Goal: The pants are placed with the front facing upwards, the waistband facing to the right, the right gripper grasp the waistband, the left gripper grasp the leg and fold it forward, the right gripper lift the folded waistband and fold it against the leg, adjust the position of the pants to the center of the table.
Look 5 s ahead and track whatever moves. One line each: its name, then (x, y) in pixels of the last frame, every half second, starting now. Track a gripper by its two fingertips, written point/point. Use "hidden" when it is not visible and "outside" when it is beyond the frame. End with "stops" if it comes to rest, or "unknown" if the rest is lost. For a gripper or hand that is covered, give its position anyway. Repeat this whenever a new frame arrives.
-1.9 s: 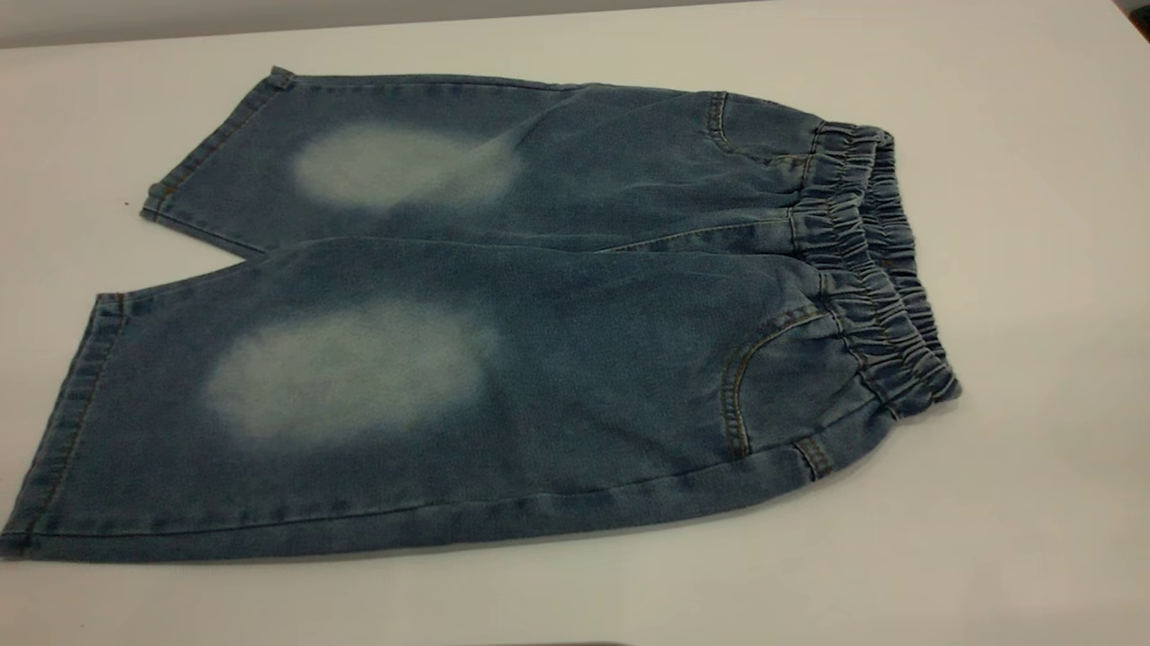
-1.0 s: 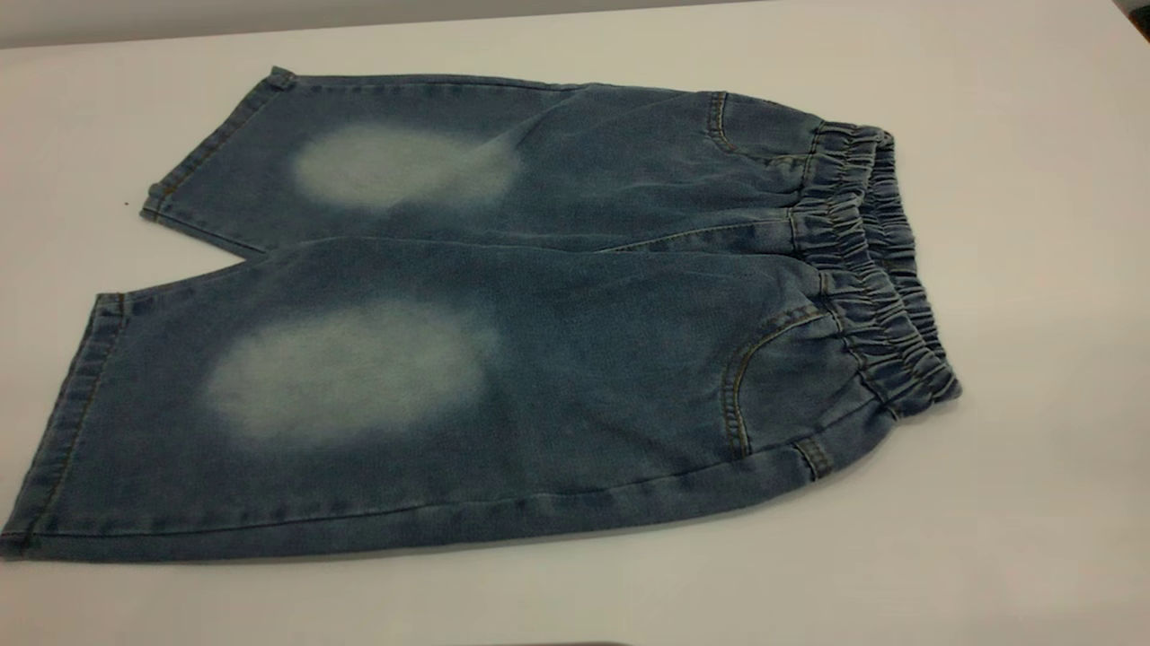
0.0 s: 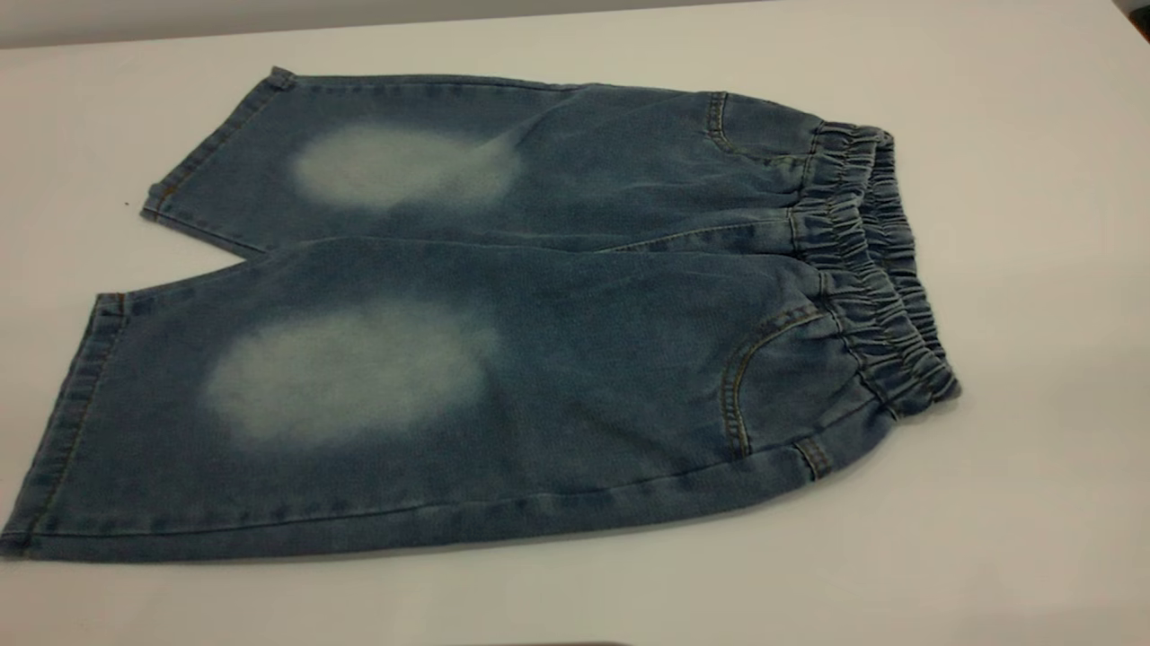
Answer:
right gripper: outside outside (1026, 63)/(1145, 138) (984, 140)/(1104, 203) (915, 267)/(1036, 310) (862, 371)/(974, 396) (877, 380)/(940, 392) (889, 356)/(909, 359) (891, 289)/(909, 293) (893, 260)/(917, 264) (855, 309)/(940, 325)

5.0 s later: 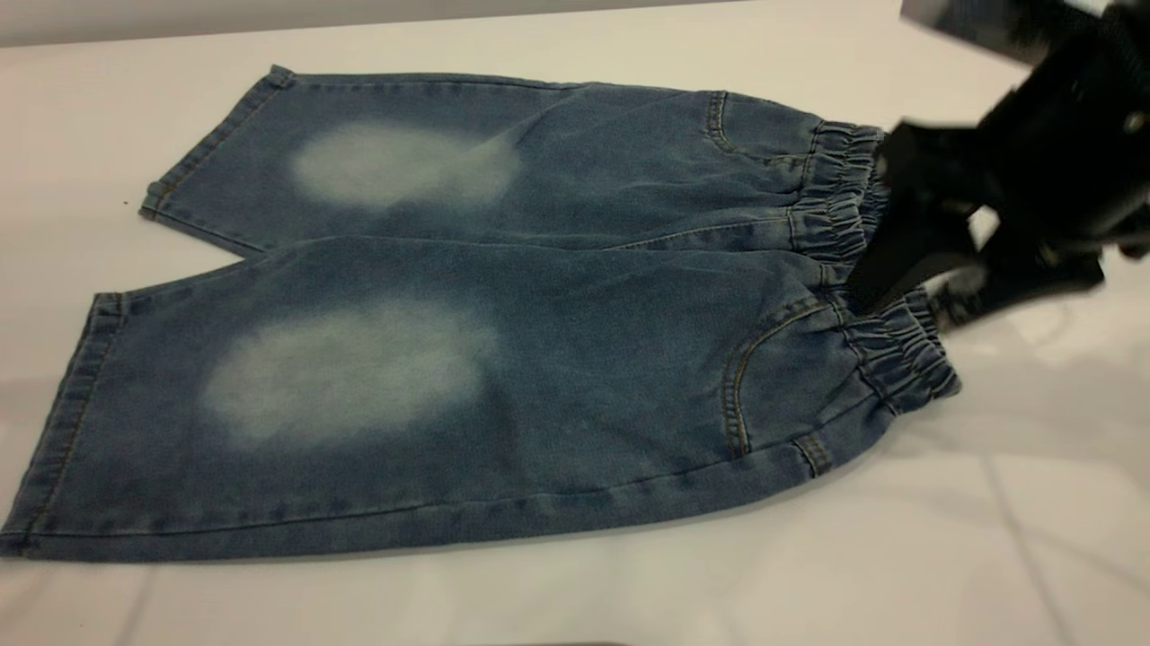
blue denim pants: (492, 318) (492, 318) (492, 318) (491, 318) (490, 318) (488, 318) (487, 318) (487, 316) (484, 309) (470, 277) (473, 214)
left gripper: outside outside outside outside outside outside (0, 578)/(34, 569) (2, 559)/(61, 545) (36, 528)/(47, 524) (0, 449)/(0, 443) outside
right gripper: (855, 309)/(940, 325) (861, 362)/(983, 376) (869, 386)/(974, 398) (900, 405)/(929, 411) (905, 402)/(924, 408) (906, 396)/(925, 402) (907, 390)/(925, 396) (907, 389)/(925, 395) (905, 372)/(923, 378) (895, 297)/(911, 302) (908, 190)/(924, 197)

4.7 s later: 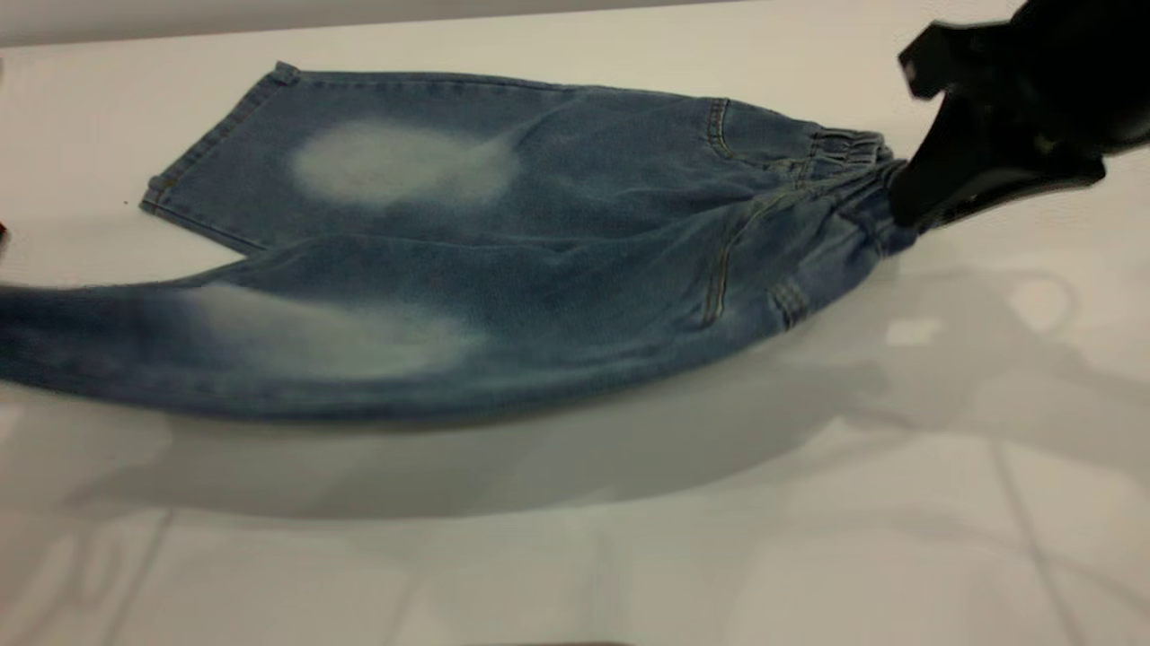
blue denim pants: (460, 248) (482, 190) (483, 182) (497, 172) (529, 158) (534, 159) (540, 160) (541, 160) (541, 160) (551, 153) (557, 149)
left gripper: outside outside (4, 133)/(9, 128) (60, 93)/(83, 92) (161, 94)/(183, 94) (201, 103)/(221, 103) (242, 112)/(260, 112) (241, 99)/(285, 103) (222, 44)/(307, 56) (250, 66)/(296, 75) (269, 80)/(291, 88)
right gripper: (898, 222)/(915, 230) (913, 166)/(929, 173) (881, 140)/(898, 145) (892, 141)/(910, 146) (915, 116)/(933, 122) (896, 111)/(914, 115) (876, 105)/(894, 109) (853, 101)/(923, 98) (850, 72)/(949, 76) (892, 97)/(979, 142) (886, 122)/(955, 191)

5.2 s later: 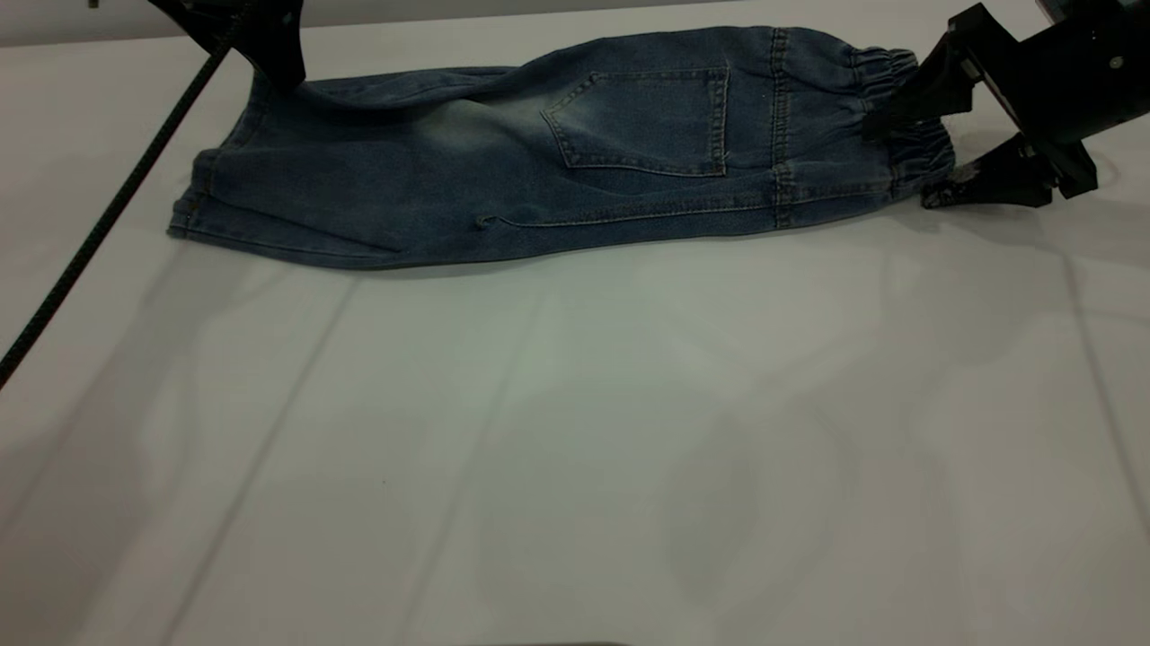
blue denim pants: (557, 149) (539, 151) (520, 151) (498, 147) (476, 143) (462, 142) (453, 142) (444, 142) (414, 136) (441, 136) (446, 137)
left gripper: (271, 79)/(293, 86) (390, 87)/(409, 93) (452, 100)/(475, 111) (426, 120)/(467, 147) (400, 141)/(460, 183) (351, 152)/(419, 194) (285, 157)/(357, 189) (219, 161)/(295, 184) (203, 163)/(283, 182) (266, 153)/(347, 172) (205, 77)/(286, 95)
right gripper: (866, 129)/(927, 199) (865, 125)/(899, 159) (864, 122)/(882, 135) outside outside outside outside outside outside outside outside

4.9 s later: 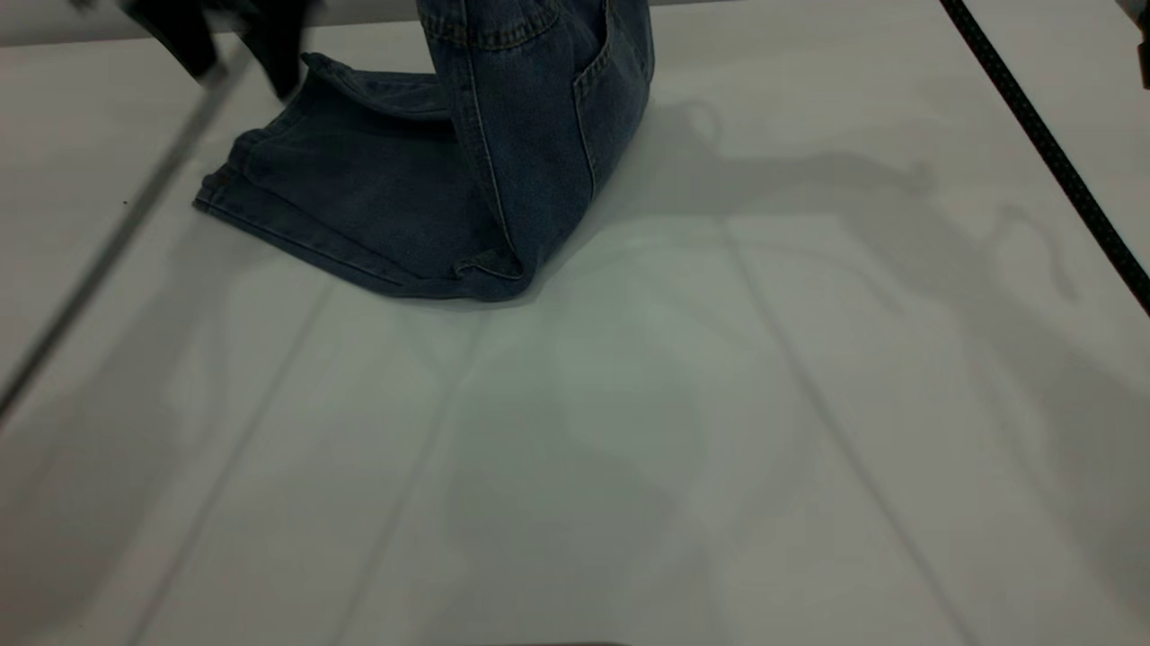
blue denim pants: (449, 136) (432, 141) (417, 146) (402, 159) (399, 161) (429, 175) (465, 190) (493, 208) (500, 215) stops
left gripper: (205, 77)/(286, 95) outside outside outside outside outside outside (451, 171)/(523, 203) outside outside outside
right gripper: outside outside (359, 9)/(377, 18) (295, 10)/(386, 27) outside outside outside outside outside outside outside

